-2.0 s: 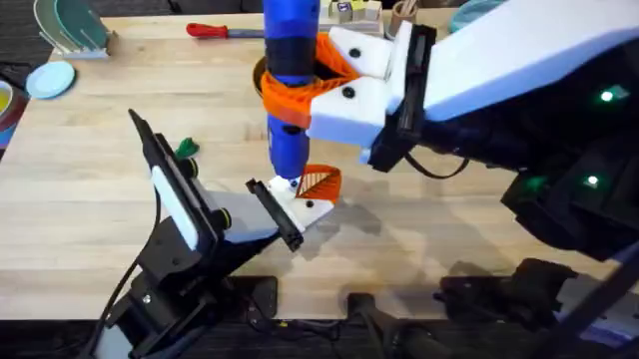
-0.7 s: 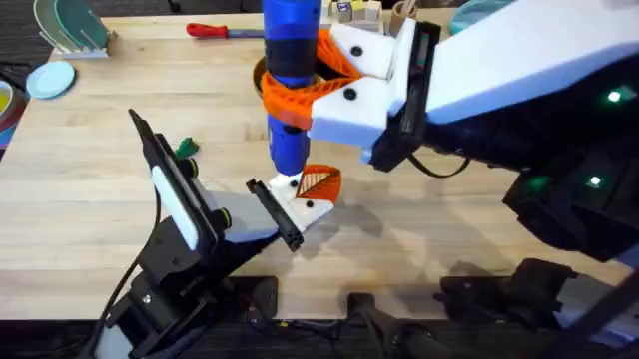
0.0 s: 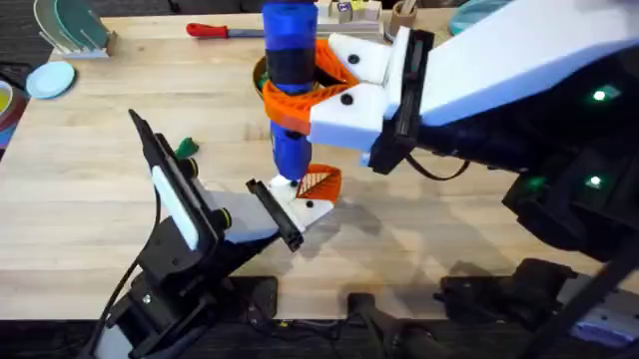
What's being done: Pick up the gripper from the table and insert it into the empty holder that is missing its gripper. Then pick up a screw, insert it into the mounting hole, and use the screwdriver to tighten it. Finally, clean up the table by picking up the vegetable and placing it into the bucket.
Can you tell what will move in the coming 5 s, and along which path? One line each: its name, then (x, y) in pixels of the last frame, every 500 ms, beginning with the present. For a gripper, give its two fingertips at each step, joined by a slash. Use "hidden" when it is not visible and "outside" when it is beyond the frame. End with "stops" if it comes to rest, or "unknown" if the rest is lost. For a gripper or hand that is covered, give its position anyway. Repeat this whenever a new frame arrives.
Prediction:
blue electric screwdriver: (291, 84) (291, 84) (291, 80) (295, 82) (310, 65) (378, 32) (453, 38) (462, 94) (453, 87) (445, 80) (445, 80)
left gripper: (336, 169)/(339, 172) (337, 169)/(340, 172) (337, 169)/(340, 172) (336, 169)/(339, 172) (336, 169)/(339, 172) (336, 169)/(339, 172) (336, 169)/(339, 172) (336, 169)/(339, 172) (327, 158)/(350, 182) (313, 147)/(356, 189) (241, 124)/(301, 144)
right gripper: (266, 84)/(295, 49) (266, 84)/(295, 48) (266, 79)/(296, 45) (270, 80)/(300, 47) (286, 55)/(318, 28) (361, 23)/(388, 3) (444, 50)/(455, 30) (454, 105)/(461, 85) (432, 111)/(463, 82) (409, 117)/(464, 80) (389, 103)/(454, 79)

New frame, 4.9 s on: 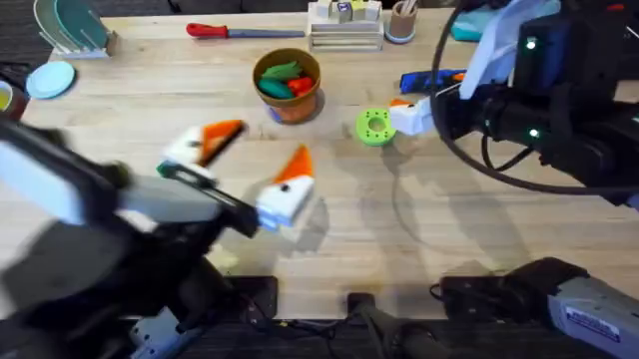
dark green toy vegetable: (178, 159) (178, 159) (178, 159) (178, 159) (178, 159) (178, 159) (178, 159) (180, 160) (190, 141) (204, 107) (240, 78)
left gripper: (245, 124)/(304, 146) (227, 124)/(293, 136) (210, 124)/(283, 127) (181, 129)/(255, 126) (134, 142)/(202, 136) (118, 150)/(179, 142) (133, 155)/(185, 149) (159, 159)/(187, 155) (180, 137)/(195, 135) (196, 100)/(210, 99) (233, 70)/(247, 69)
right gripper: (390, 103)/(454, 77) (385, 105)/(455, 86) (379, 107)/(457, 96) (375, 109)/(457, 102) stops

